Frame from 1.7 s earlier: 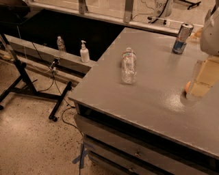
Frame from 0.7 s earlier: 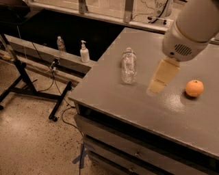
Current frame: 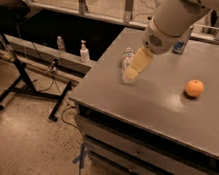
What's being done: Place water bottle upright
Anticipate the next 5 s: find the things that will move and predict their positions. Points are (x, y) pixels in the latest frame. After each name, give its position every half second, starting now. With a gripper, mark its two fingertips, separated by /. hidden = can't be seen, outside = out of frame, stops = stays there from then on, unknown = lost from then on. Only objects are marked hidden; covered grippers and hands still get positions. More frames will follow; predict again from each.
robot gripper with yellow fingers: (127, 81)/(157, 42) (122, 76)/(155, 43) (115, 69)/(152, 46) (105, 62)/(148, 49) (99, 58)/(142, 49) (97, 57)/(140, 50) (101, 60)/(143, 54) (104, 60)/(145, 55) (110, 60)/(145, 58) (113, 60)/(141, 58) (117, 59)/(138, 58)

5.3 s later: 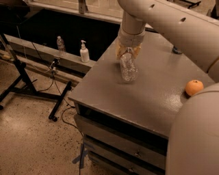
clear plastic water bottle: (129, 64) (130, 56) (131, 49) (132, 46) (132, 42) (130, 36) (128, 30) (125, 29) (123, 29) (124, 37) (123, 37)
robot gripper with yellow fingers: (119, 59)/(136, 57) (120, 51)/(137, 49) (121, 43)/(138, 41) (122, 39)/(137, 35) (122, 35)/(137, 29) (120, 29)/(134, 24) (118, 23)/(132, 18) (115, 23)/(130, 18) (113, 24)/(128, 18) (114, 32)/(129, 26) (114, 31)/(129, 25)

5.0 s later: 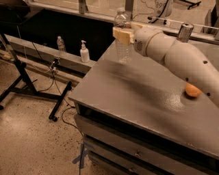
clear plastic water bottle: (123, 37) (123, 38) (124, 39) (123, 42) (122, 44) (121, 45) (120, 47) (121, 49) (122, 51) (123, 50) (125, 50)
robot gripper with yellow fingers: (114, 31)/(129, 25) (114, 33)/(129, 26) (115, 35)/(130, 28) (114, 37)/(130, 31) (113, 40)/(129, 33) (112, 41)/(128, 34) (112, 44)/(127, 36) (112, 47)/(127, 37) (112, 50)/(127, 39) (113, 48)/(128, 38) (116, 46)/(131, 38)

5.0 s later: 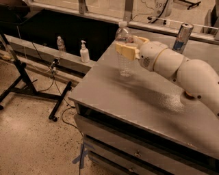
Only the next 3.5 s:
clear plastic water bottle: (125, 50) (127, 52) (128, 55) (130, 56) (132, 56) (134, 56) stops
robot gripper with yellow fingers: (116, 46)/(131, 38) (119, 49)/(133, 41) (120, 52)/(135, 43) (121, 53)/(137, 44) (124, 54)/(139, 45) (123, 57)/(145, 44) (119, 64)/(155, 41) (126, 62)/(162, 37)

